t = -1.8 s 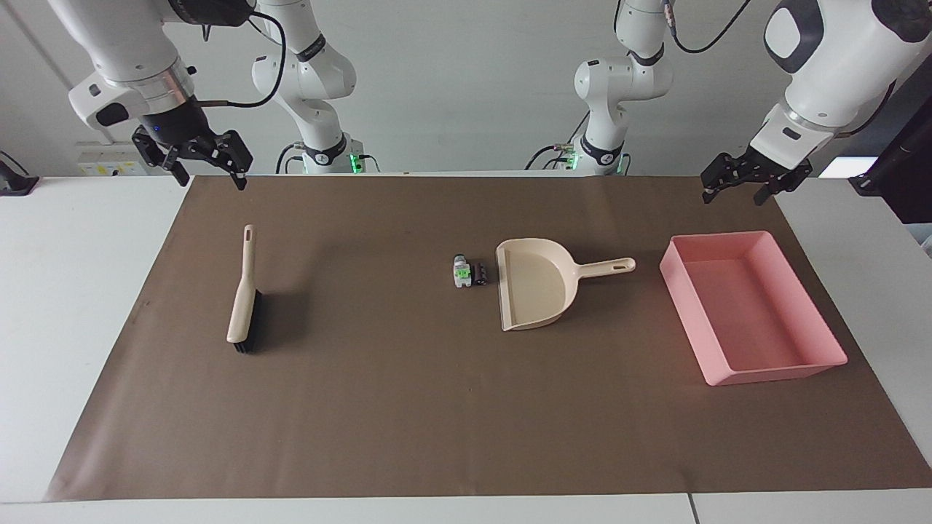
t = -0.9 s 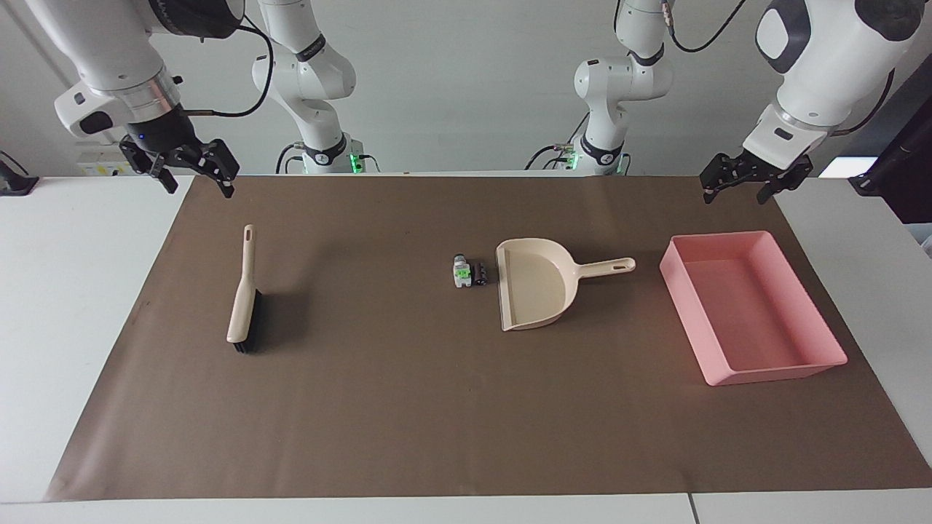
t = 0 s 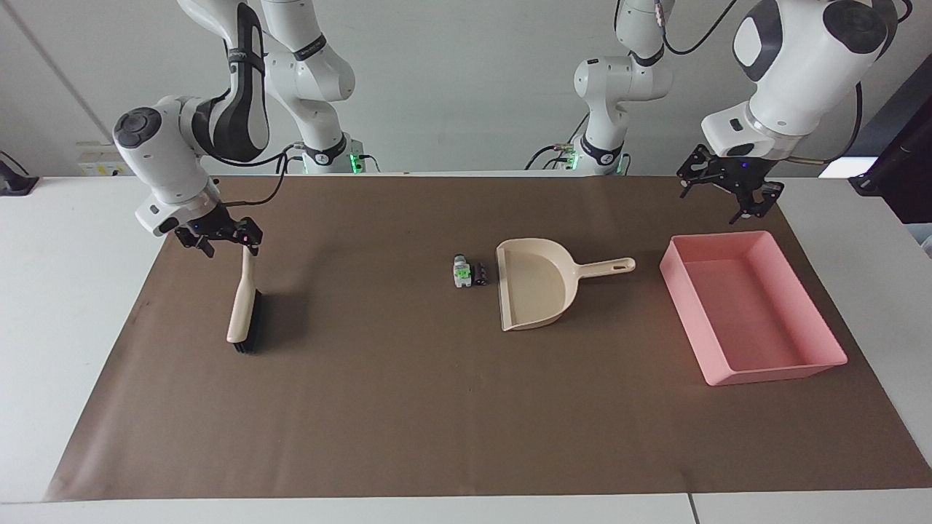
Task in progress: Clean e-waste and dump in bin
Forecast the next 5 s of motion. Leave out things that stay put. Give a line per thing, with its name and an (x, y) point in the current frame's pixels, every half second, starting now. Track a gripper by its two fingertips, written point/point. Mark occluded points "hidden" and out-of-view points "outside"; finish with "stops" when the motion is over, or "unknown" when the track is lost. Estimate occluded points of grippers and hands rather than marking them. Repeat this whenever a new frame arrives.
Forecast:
beige hand brush: (245, 297) (245, 297) (245, 297) (242, 297) (301, 279) (382, 249) (414, 247) (441, 250) (480, 250) (529, 245) (510, 228)
grey, green and orange electrical switch: (462, 272) (462, 272) (462, 272) (462, 272) (462, 272) (462, 272) (462, 272) (468, 272) (498, 271) (543, 274) (541, 283)
small black electronic component: (481, 274) (481, 274) (481, 274) (481, 274) (481, 274) (481, 274) (481, 274) (485, 274) (514, 269) (561, 261) (549, 270)
robot's left gripper: (689, 194)/(736, 217) (651, 204)/(681, 237) (604, 232)/(621, 263) (585, 250)/(598, 279) (581, 256)/(593, 282) (587, 265)/(592, 277) (609, 257)/(614, 269) (598, 260)/(601, 272) (594, 259)/(597, 270) (595, 258)/(598, 270) (597, 266)/(600, 277)
robot's right gripper: (212, 254)/(253, 253) (230, 260)/(268, 257) (238, 262)/(264, 259) (245, 262)/(256, 261) (293, 239)/(305, 239) (390, 210)/(400, 211) (415, 207)/(425, 207) (434, 216)/(444, 216) (475, 221)/(485, 221) (525, 210)/(535, 208) (505, 194)/(516, 192)

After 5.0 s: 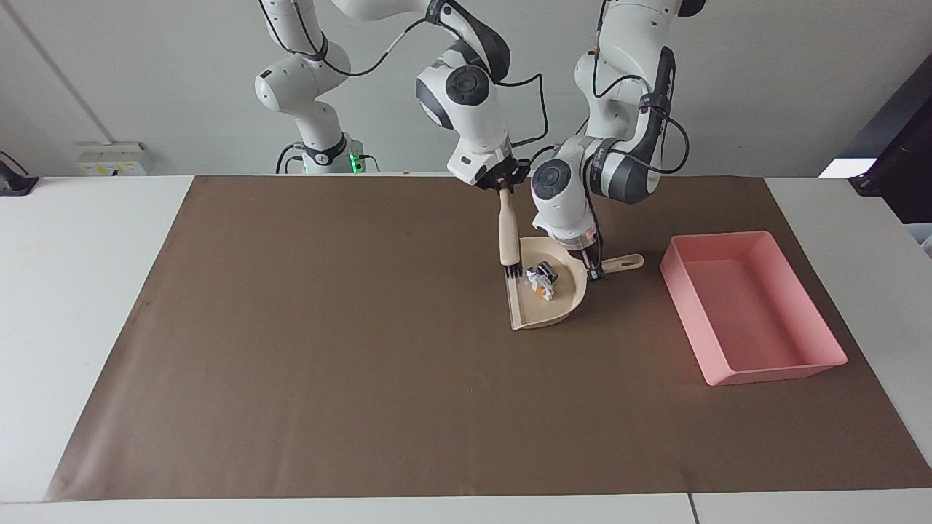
beige hand brush: (508, 227) (416, 236) (311, 269) (243, 284) (248, 297) stops
beige dustpan: (555, 279) (559, 285) (586, 277) (654, 262) (710, 262) (753, 268) (791, 273) (814, 275) (808, 281) (811, 279) (818, 268)
grey, green and orange electrical switch: (540, 284) (547, 289) (576, 281) (645, 269) (702, 270) (747, 275) (784, 278) (804, 281) (768, 306) (735, 349) (738, 352)
small black electronic component: (548, 271) (566, 269) (591, 262) (655, 250) (710, 249) (754, 254) (791, 256) (799, 263) (765, 291) (695, 290) (693, 287)
robot's left gripper: (597, 267)/(600, 278) (604, 271)/(609, 282) (631, 266)/(637, 278) (702, 257)/(709, 269) (763, 256)/(770, 269) (821, 257)/(830, 269) (854, 255)/(863, 268) (884, 249)/(893, 262) (882, 249)/(890, 264) (888, 240)/(897, 254) (890, 214)/(900, 229)
robot's right gripper: (501, 193)/(511, 191) (412, 196)/(423, 197) (312, 228)/(324, 229) (247, 243)/(259, 243) (251, 257)/(262, 257) (252, 257)/(263, 257) (243, 257)/(269, 255) (231, 262)/(276, 259) (184, 251)/(238, 251) (165, 187)/(218, 196) (177, 188)/(229, 197)

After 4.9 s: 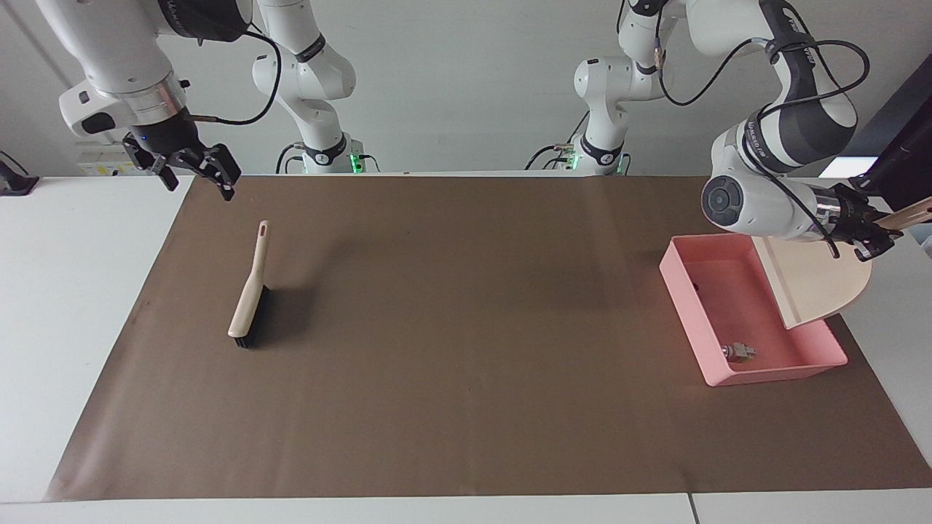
beige dustpan: (817, 269) (823, 264) (787, 258) (701, 255) (608, 265) (567, 277) (558, 279) stops
robot's left gripper: (892, 217)/(901, 232) (897, 210)/(907, 225) (878, 201)/(887, 216) (768, 234)/(774, 248) (659, 257)/(662, 270) (613, 270)/(615, 282) (600, 272)/(601, 284) (602, 269)/(605, 285) (641, 245)/(668, 272) (677, 241)/(718, 259) (708, 230)/(758, 238)

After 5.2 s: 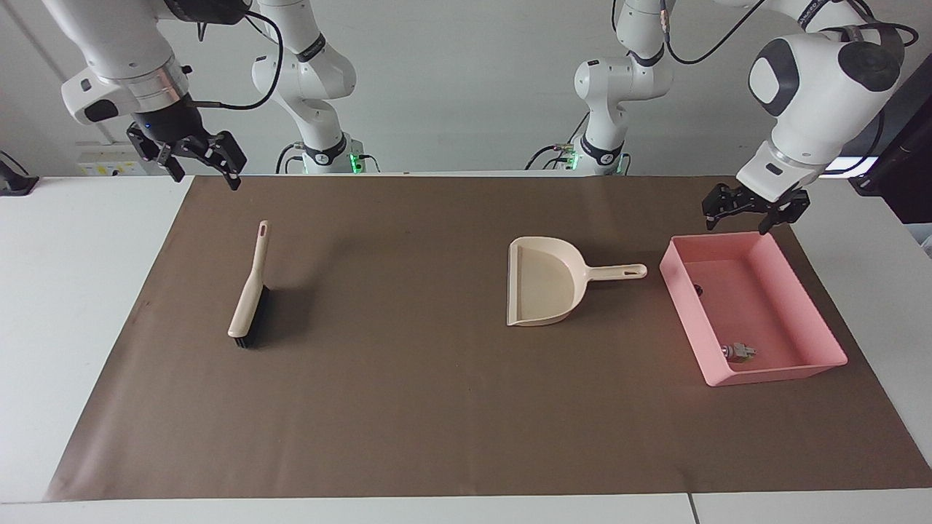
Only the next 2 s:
robot's left gripper: (715, 225)/(763, 229) (722, 210)/(769, 210) (725, 204)/(771, 201) stops

